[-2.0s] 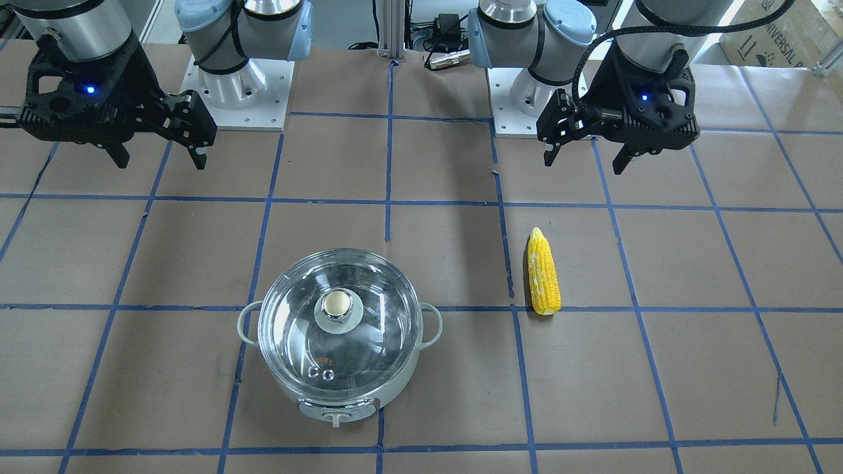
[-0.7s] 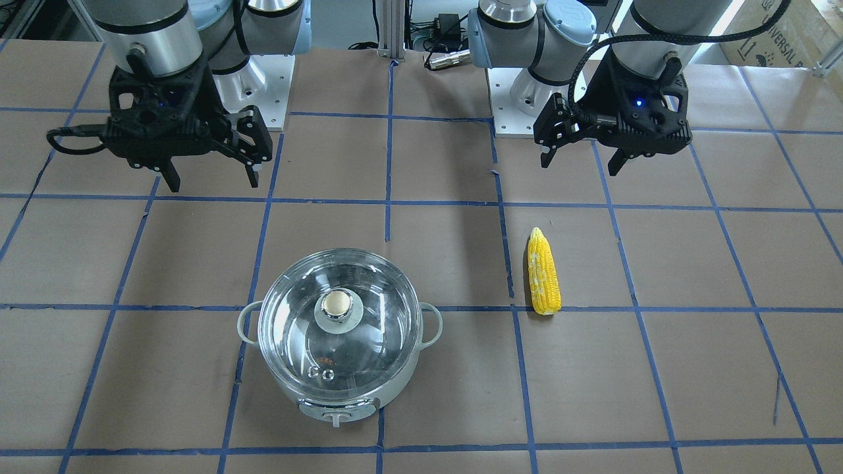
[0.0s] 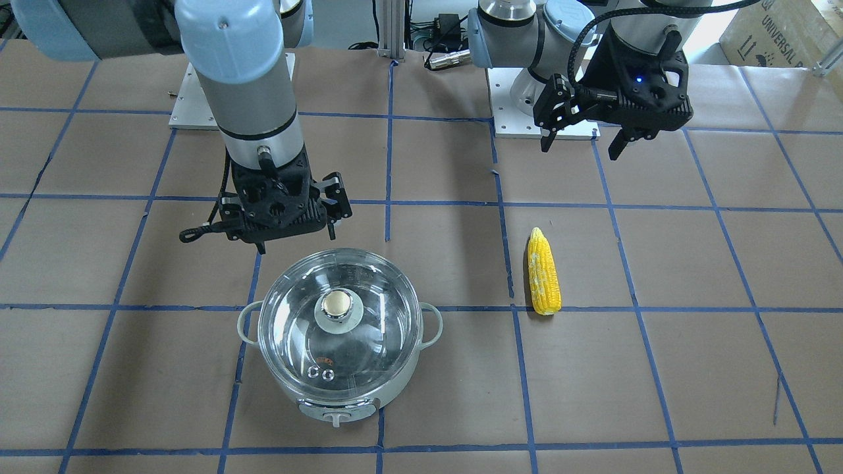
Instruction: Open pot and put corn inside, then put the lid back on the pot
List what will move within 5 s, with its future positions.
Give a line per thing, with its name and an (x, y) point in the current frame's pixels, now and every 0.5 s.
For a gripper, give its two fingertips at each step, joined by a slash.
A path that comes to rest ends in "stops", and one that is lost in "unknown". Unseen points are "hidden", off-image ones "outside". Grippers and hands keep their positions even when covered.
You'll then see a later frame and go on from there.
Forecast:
glass pot lid with knob: (339, 325) (339, 325) (339, 325) (339, 325) (339, 325) (339, 325) (339, 325) (338, 325) (327, 326) (270, 327) (213, 329)
robot's left gripper: (608, 156)/(546, 149) (603, 148)/(542, 141) (598, 134)/(538, 127) (606, 144)/(545, 137) (613, 159)/(549, 151) (607, 163)/(544, 155) (604, 166)/(541, 157) (604, 168)/(541, 158) (605, 169)/(542, 159) (606, 170)/(543, 160) (611, 206)/(550, 194)
robot's right gripper: (326, 235)/(261, 247) (365, 267)/(303, 283) (370, 293)/(309, 309) (367, 302)/(304, 312) (368, 308)/(305, 313) (365, 312)/(303, 316) (358, 318)/(310, 322) (349, 321)/(317, 323) (347, 321)/(316, 323) (321, 321)/(286, 323) (226, 333)/(186, 333)

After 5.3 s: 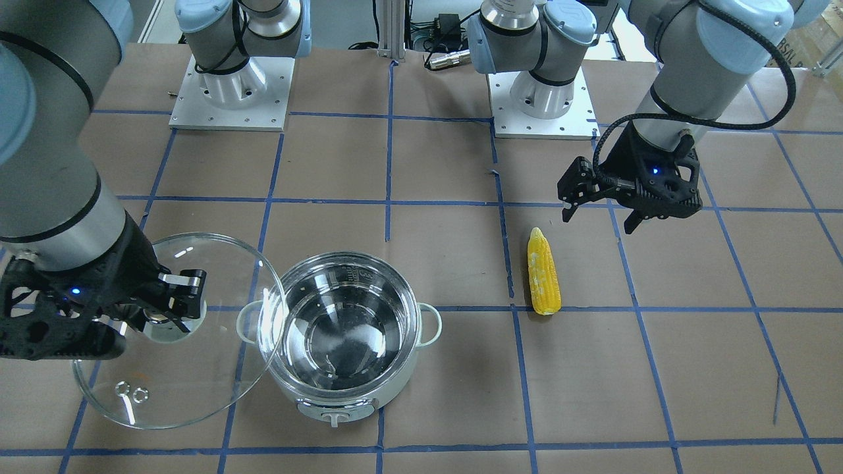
glass pot lid with knob: (179, 330) (147, 279) (118, 229) (138, 202) (158, 175) (172, 156) (167, 157) stops
yellow corn cob: (543, 271) (543, 271) (543, 271) (544, 271) (546, 271) (546, 265) (542, 240) (522, 228) (468, 244) (413, 261) (368, 279)
robot's left gripper: (622, 230)/(565, 219) (610, 267)/(558, 258) (593, 288)/(545, 280) (581, 295)/(536, 289) (575, 292)/(531, 287) (564, 293)/(544, 291) (568, 276)/(558, 276) (535, 238)/(525, 239) (468, 247)/(459, 249) (427, 276)/(418, 278) (389, 306)/(380, 309)
robot's right gripper: (180, 327)/(138, 326) (125, 304)/(81, 302) (116, 219)/(71, 217) (159, 165)/(120, 163) (173, 145)/(136, 143) stops

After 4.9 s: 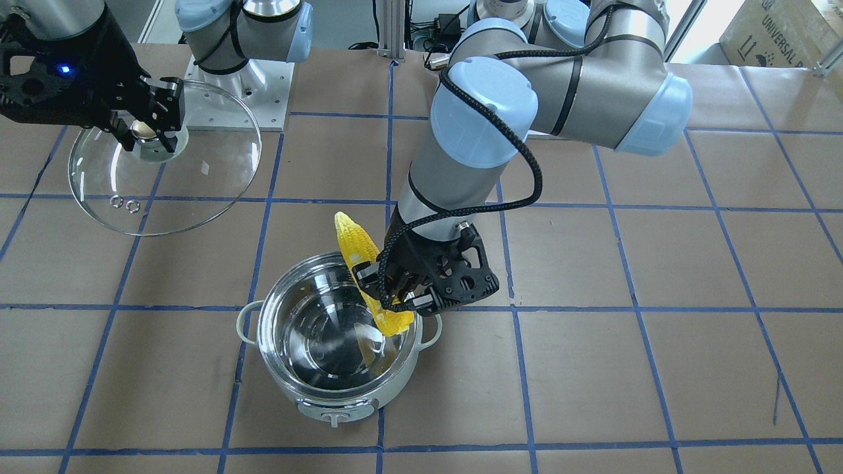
glass pot lid with knob: (165, 159) (165, 159) (165, 159) (166, 161) (175, 170) (183, 178) (212, 198) (261, 239) (291, 285) (313, 309) (330, 328)
yellow corn cob: (371, 274) (358, 298) (345, 322) (335, 341) stops
robot's left gripper: (395, 301)/(385, 304) (398, 302)/(365, 313) (430, 299)/(370, 312) (525, 286)/(466, 280) (608, 210)/(548, 202) (621, 157)/(560, 148) (631, 144)/(571, 137) (636, 144)/(576, 141) (635, 157)/(575, 156) stops
robot's right gripper: (167, 145)/(129, 143) (167, 145)/(129, 143) (166, 145)/(129, 143) (166, 145)/(128, 143) (166, 145)/(128, 143) (169, 146)/(131, 144) (229, 189)/(192, 188) (267, 226)/(233, 226) (304, 277)/(271, 279) (338, 309)/(305, 314) (344, 327)/(312, 332)

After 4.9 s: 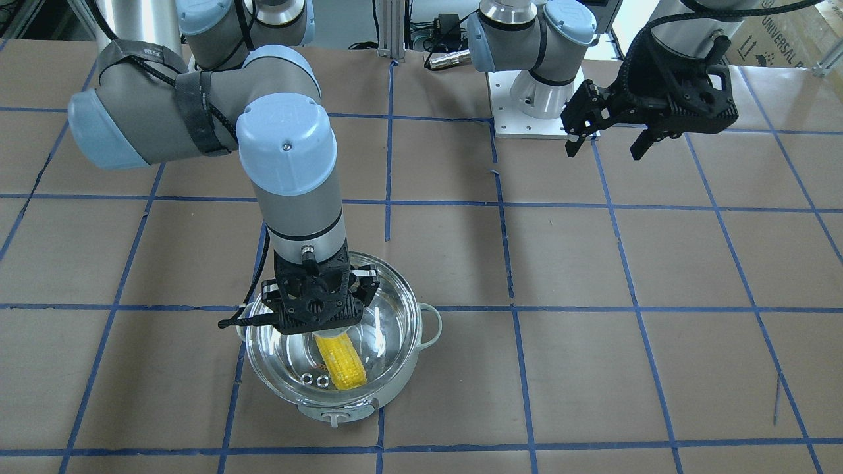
robot's right gripper: (343, 323)/(310, 328) (346, 332)/(313, 337) (353, 329)/(321, 334) (350, 328)/(319, 333) (348, 326)/(317, 331) (348, 321)/(317, 326) (349, 320)/(318, 325) (349, 323)/(318, 328) (351, 322)/(319, 327) (358, 318)/(316, 326) (361, 316)/(302, 327)

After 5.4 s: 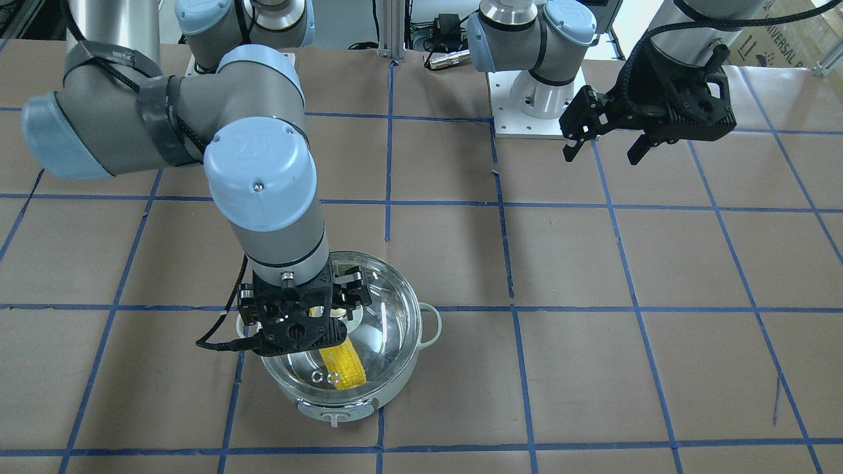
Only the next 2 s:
robot's right gripper: (344, 318)/(277, 327) (300, 282)/(223, 287) (263, 194)/(188, 194) (216, 156)/(146, 150) (212, 145)/(142, 139)

